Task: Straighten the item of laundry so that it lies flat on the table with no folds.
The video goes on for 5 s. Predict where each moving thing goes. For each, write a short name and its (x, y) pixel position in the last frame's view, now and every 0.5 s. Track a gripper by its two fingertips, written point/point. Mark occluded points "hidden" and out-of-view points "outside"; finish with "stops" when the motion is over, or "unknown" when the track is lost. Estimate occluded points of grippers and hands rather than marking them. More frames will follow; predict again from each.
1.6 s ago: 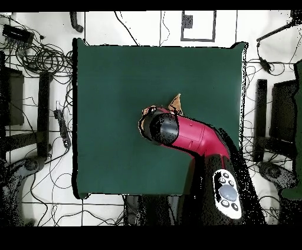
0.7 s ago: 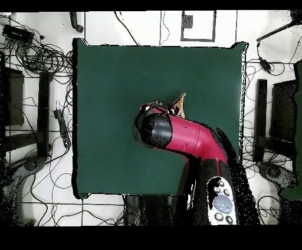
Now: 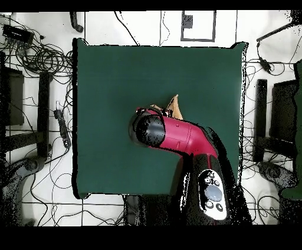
orange cloth: (158, 121) (158, 122) (158, 122) (159, 121) (161, 121) (163, 120) (166, 121) (169, 122) (171, 124) (173, 126) (173, 127)
gripper: (155, 112)/(156, 112) (154, 113)/(155, 113) (155, 113)/(156, 113) (160, 112)/(160, 112) (165, 112)/(166, 112) (166, 110)/(167, 111) (174, 112)/(175, 112) (178, 116)/(178, 116) (181, 121)/(181, 121) (183, 124)/(184, 124) (181, 124)/(182, 124)

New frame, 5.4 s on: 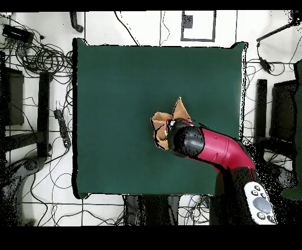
gripper: (179, 124)/(180, 124) (178, 124)/(179, 124) (178, 126)/(178, 126) (173, 126)/(182, 127) (171, 126)/(181, 127) (165, 124)/(175, 125) (160, 121)/(170, 121) (160, 119)/(170, 119) (157, 117)/(167, 117) stops

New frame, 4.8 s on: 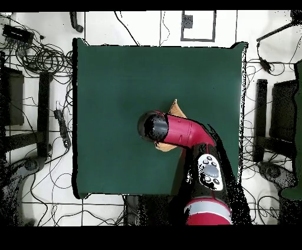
gripper: (155, 117)/(164, 118) (156, 114)/(165, 115) (161, 105)/(170, 106) (163, 97)/(173, 98) (161, 99)/(171, 100) (160, 101)/(169, 102) (159, 100)/(168, 101) (158, 98)/(168, 99) (158, 98)/(168, 100) (158, 99)/(168, 100) (157, 103)/(166, 104)

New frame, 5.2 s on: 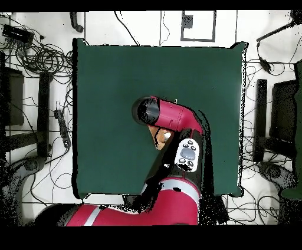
gripper: (157, 104)/(166, 105) (157, 106)/(166, 107) (156, 106)/(165, 107) (153, 106)/(162, 107) (152, 106)/(161, 107) (154, 110)/(163, 111) (154, 111)/(163, 112) (154, 111)/(163, 112) (155, 111)/(164, 112) (160, 109)/(169, 110) (158, 110)/(167, 111)

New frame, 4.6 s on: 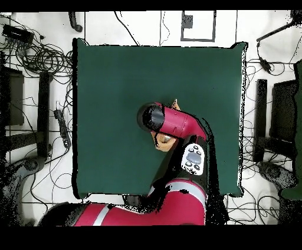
orange cloth: (169, 128) (169, 128) (169, 128) (169, 128) (169, 128) (169, 127) (169, 127) (168, 127) (167, 126) (162, 123) (159, 121)
gripper: (160, 108)/(169, 110) (158, 111)/(167, 112) (155, 116)/(164, 117) (155, 116)/(164, 117) (159, 116)/(160, 116) (160, 116)/(160, 116) (160, 116)/(160, 116) (160, 116)/(160, 116) (158, 115)/(158, 115) (154, 113)/(154, 113) (152, 111)/(152, 111)

